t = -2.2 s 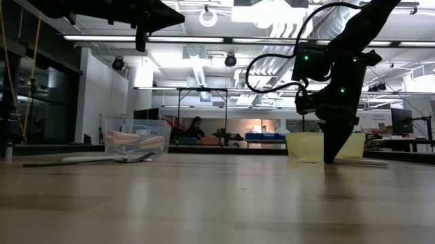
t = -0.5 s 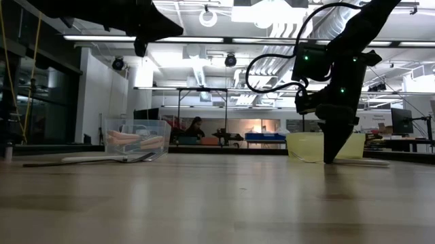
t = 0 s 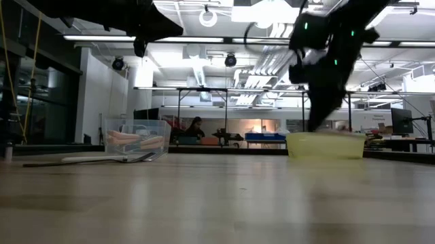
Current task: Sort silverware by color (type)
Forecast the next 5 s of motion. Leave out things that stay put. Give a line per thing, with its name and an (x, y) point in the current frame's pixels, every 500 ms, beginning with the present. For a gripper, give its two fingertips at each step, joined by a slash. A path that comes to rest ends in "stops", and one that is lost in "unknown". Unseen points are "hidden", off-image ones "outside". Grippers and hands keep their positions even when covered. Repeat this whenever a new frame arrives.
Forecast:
white-handled fork: (328, 133) (274, 38) (260, 11) (277, 34) (279, 105) (274, 150) (274, 154) stops
robot's left gripper: (183, 33)/(183, 33) (187, 1)/(187, 1) outside outside outside stops
robot's right gripper: (313, 134)/(313, 135) (261, 32)/(261, 33) outside (260, 29)/(260, 29) (301, 79)/(301, 79) (298, 86)/(298, 86) (285, 95)/(285, 95) (256, 125)/(258, 126) (247, 140)/(256, 140) (249, 144)/(257, 142) (253, 146)/(261, 142)

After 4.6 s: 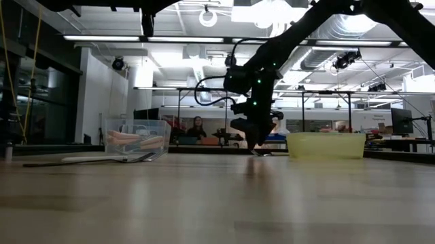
white-handled fork: (274, 154) (274, 154) (274, 154) (274, 154) (271, 152) (258, 127) (260, 82) (267, 57) (268, 46) (282, 75) (298, 113)
robot's right gripper: (252, 146)/(260, 143) (253, 148)/(261, 144) (255, 153)/(262, 149) (256, 153)/(260, 151) (258, 151)/(258, 151) (241, 116)/(241, 116) (255, 44)/(255, 44) (274, 7)/(274, 7) outside (290, 44)/(290, 44) (305, 103)/(305, 103)

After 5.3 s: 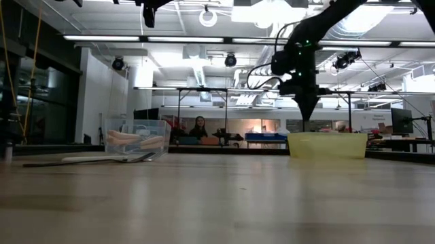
robot's left gripper: outside outside outside outside outside outside (189, 2)/(189, 2) (186, 24)/(187, 10) (178, 30)/(181, 14) (120, 88)/(127, 77) (96, 144)/(107, 142)
robot's right gripper: (308, 119)/(308, 119) (284, 83)/(284, 83) (260, 14)/(260, 14) (252, 7)/(252, 7) (251, 13)/(251, 13) (251, 15)/(251, 15) (251, 12)/(251, 17) (251, 12)/(251, 18) (252, 16)/(252, 22) (252, 20)/(252, 26) (253, 25)/(253, 31)

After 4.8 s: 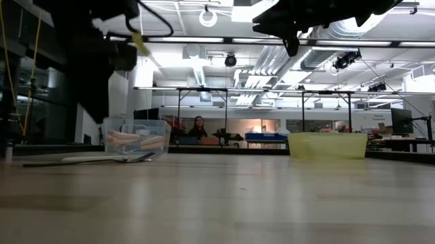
white-handled fork: (105, 159) (105, 159) (104, 159) (105, 159) (105, 159) (105, 159) (141, 81) (181, 1) (194, 9) (224, 12) (235, 11)
robot's left gripper: (103, 123)/(109, 118) (99, 154)/(110, 154) (101, 155)/(110, 157) (105, 160)/(111, 163) (108, 161)/(108, 162) (107, 160)/(108, 161) (149, 90)/(150, 89) outside (193, 4)/(193, 2) (232, 5)/(232, 4) (238, 6)/(238, 5)
robot's right gripper: (253, 24)/(253, 29) (254, 27)/(254, 32) (254, 28)/(254, 34) (254, 29)/(255, 35) (254, 30)/(255, 35) (254, 30)/(255, 35) (255, 30)/(255, 36) (253, 23)/(253, 29) (252, 10)/(252, 17) outside/(246, 1) outside/(241, 7)

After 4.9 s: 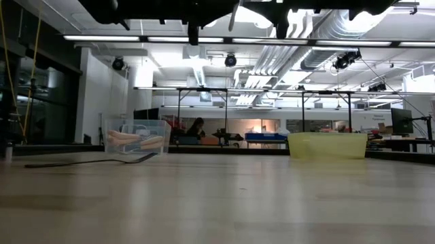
white-handled fork: (235, 10) (235, 12) (235, 13) (235, 12) (246, 18) (259, 24) (262, 28) (263, 32) (289, 64) (320, 102) (326, 129)
robot's left gripper: (238, 6)/(238, 5) (238, 10)/(239, 8) (238, 12)/(239, 9) (238, 16)/(239, 6) (199, 19)/(200, 4) (158, 12)/(157, 0) (156, 16)/(156, 15) (156, 17)/(156, 17) (156, 19)/(156, 19) (155, 22)/(155, 22) (155, 23)/(155, 23)
robot's right gripper: outside/(243, 5) outside/(233, 5) outside outside (245, 2)/(245, 4) (251, 5)/(251, 7) (251, 3)/(251, 5) (251, 6)/(251, 8) (285, 50)/(286, 50) (308, 97)/(309, 97) (321, 132)/(321, 131)

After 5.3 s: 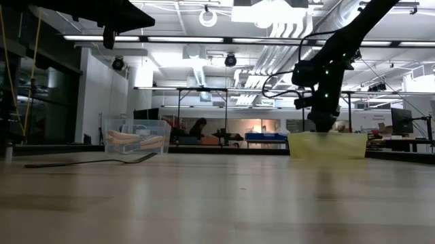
robot's left gripper: (155, 23)/(155, 23) (155, 23)/(155, 23) (155, 23)/(155, 23) (155, 23)/(155, 23) (155, 22)/(155, 22) (155, 10)/(155, 10) (155, 11)/(155, 11) (155, 10)/(155, 10) (155, 11)/(155, 11) (156, 15)/(154, 6) (157, 32)/(156, 15)
robot's right gripper: (321, 140)/(321, 140) (320, 148)/(321, 147) (319, 144)/(321, 142) (311, 114)/(320, 115) (278, 57)/(282, 77) outside/(257, 12) outside/(254, 6) (255, 4)/(255, 5) stops

